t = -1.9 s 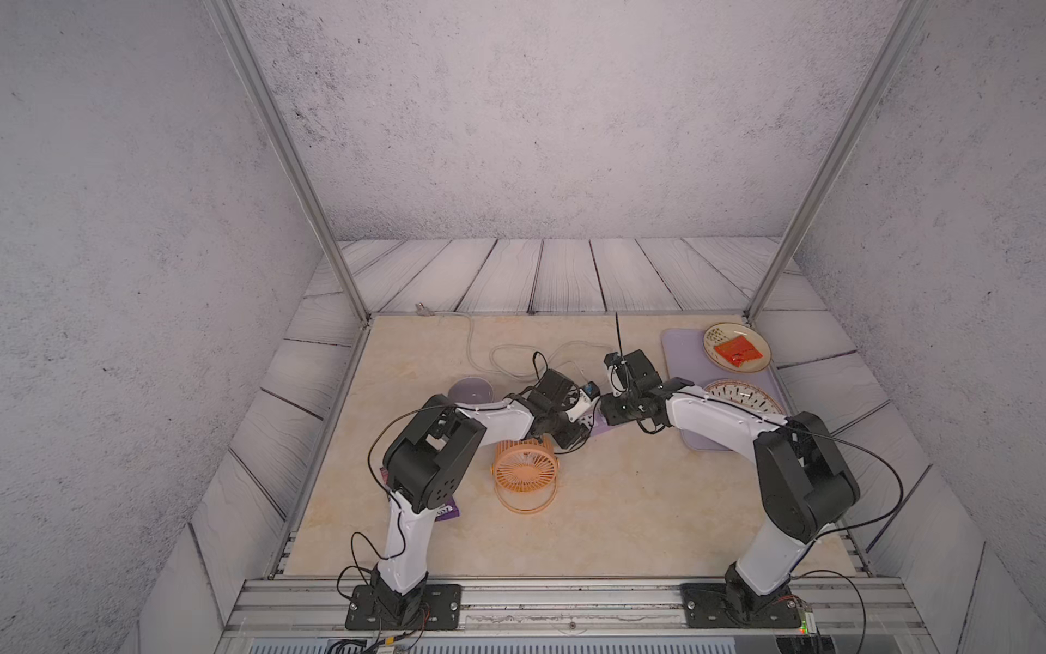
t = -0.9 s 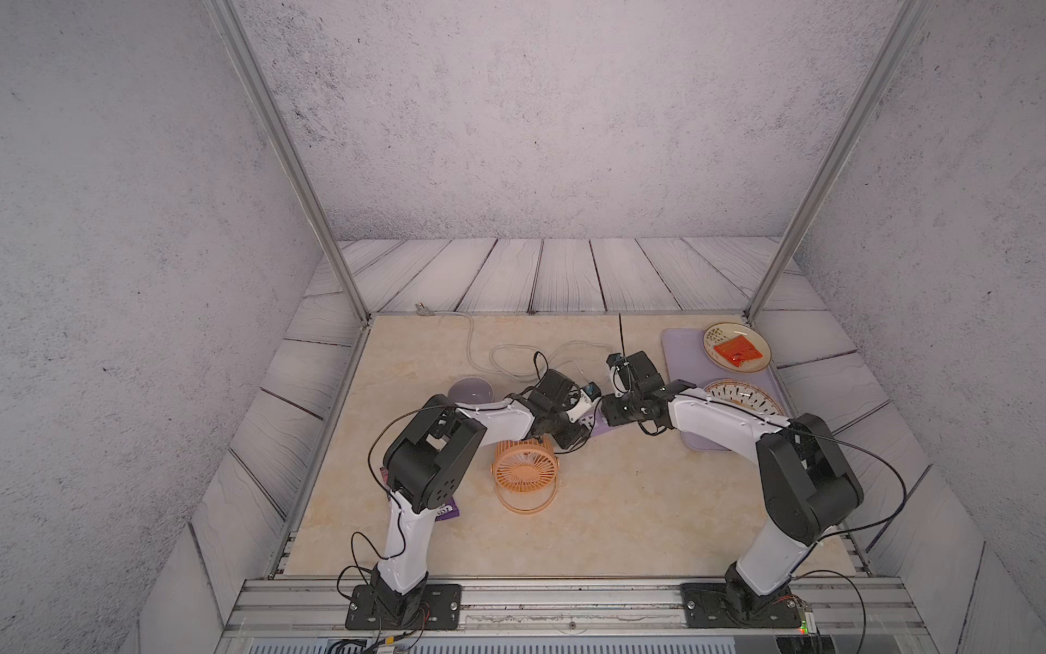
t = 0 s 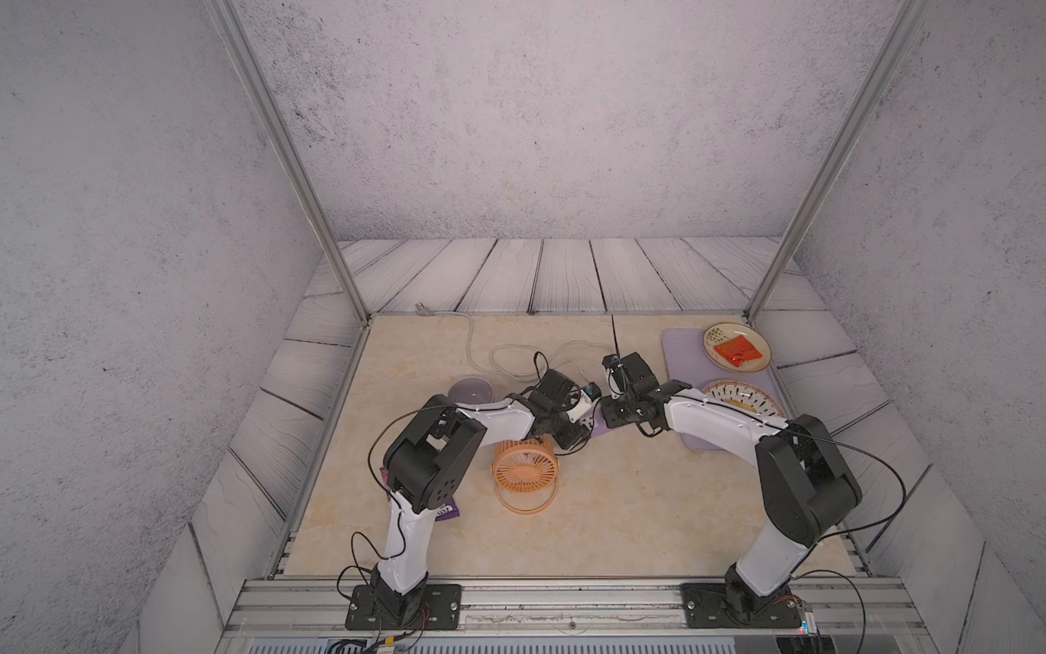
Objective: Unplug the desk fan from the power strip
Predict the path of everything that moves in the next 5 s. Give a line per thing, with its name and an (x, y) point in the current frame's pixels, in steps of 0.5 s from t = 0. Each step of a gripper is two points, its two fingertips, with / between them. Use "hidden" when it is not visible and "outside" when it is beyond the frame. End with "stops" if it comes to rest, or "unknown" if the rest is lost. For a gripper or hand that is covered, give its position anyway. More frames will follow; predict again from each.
pink fan plug adapter: hidden hidden hidden hidden hidden (613, 410) (619, 420) (625, 431) (631, 438) (632, 439) (631, 451)
left gripper: (590, 437)/(583, 420) (590, 437)/(583, 420) (590, 437)/(583, 420) (590, 437)/(583, 420) (590, 437)/(583, 420) (593, 437)/(587, 420) (592, 432)/(584, 416) (591, 428)/(582, 413) (588, 419)/(577, 405) (574, 411)/(558, 402) (547, 424)/(531, 418)
right gripper: (606, 422)/(601, 409) (606, 421)/(601, 408) (606, 421)/(601, 408) (606, 420)/(601, 407) (608, 417)/(603, 404) (616, 415)/(611, 402) (622, 426)/(618, 413) (627, 437)/(624, 424) (633, 445)/(629, 432) (633, 446)/(630, 433) (631, 458)/(629, 445)

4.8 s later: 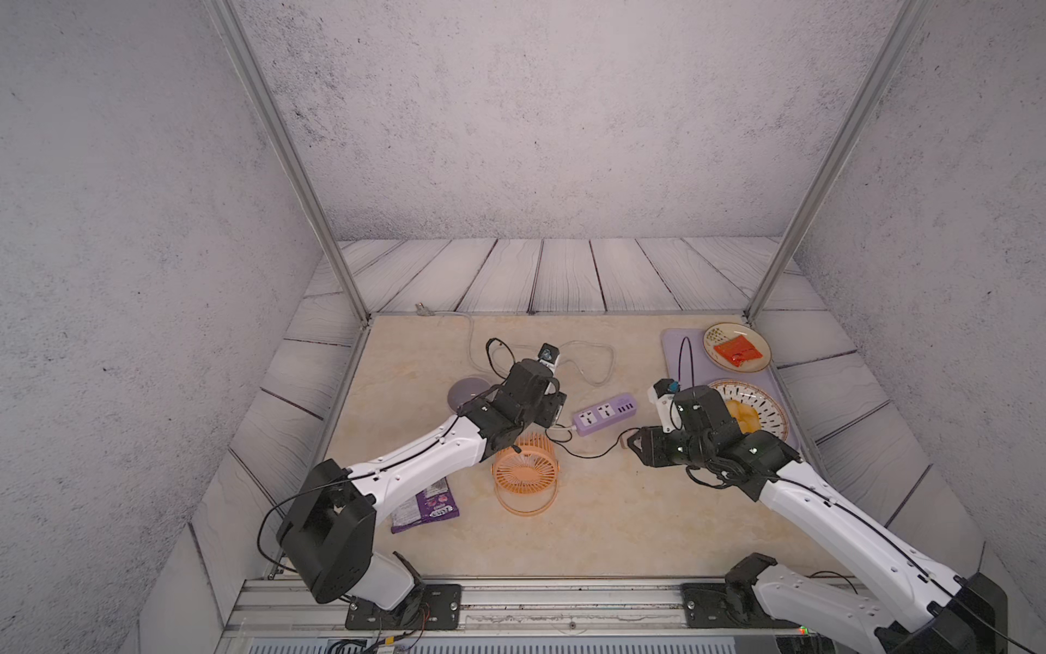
pink fan plug adapter: (634, 441) (628, 466) (613, 481) (613, 486) (614, 491) stops
left gripper: (559, 414)/(543, 407) (529, 440)/(513, 435) (517, 446)/(497, 441) (516, 447)/(495, 442) (515, 448)/(493, 443) (513, 447)/(491, 442) (512, 446)/(488, 441) (501, 417)/(472, 414) (470, 399)/(423, 399) (445, 406)/(388, 406) (442, 414)/(384, 414)
right gripper: (634, 448)/(631, 435) (626, 473)/(626, 459) (611, 486)/(613, 474) (610, 491)/(612, 479) (612, 495)/(613, 482) (621, 495)/(620, 480) (633, 492)/(628, 476) (647, 444)/(643, 423) (668, 417)/(666, 395) (686, 421)/(685, 398) (689, 424)/(688, 401)

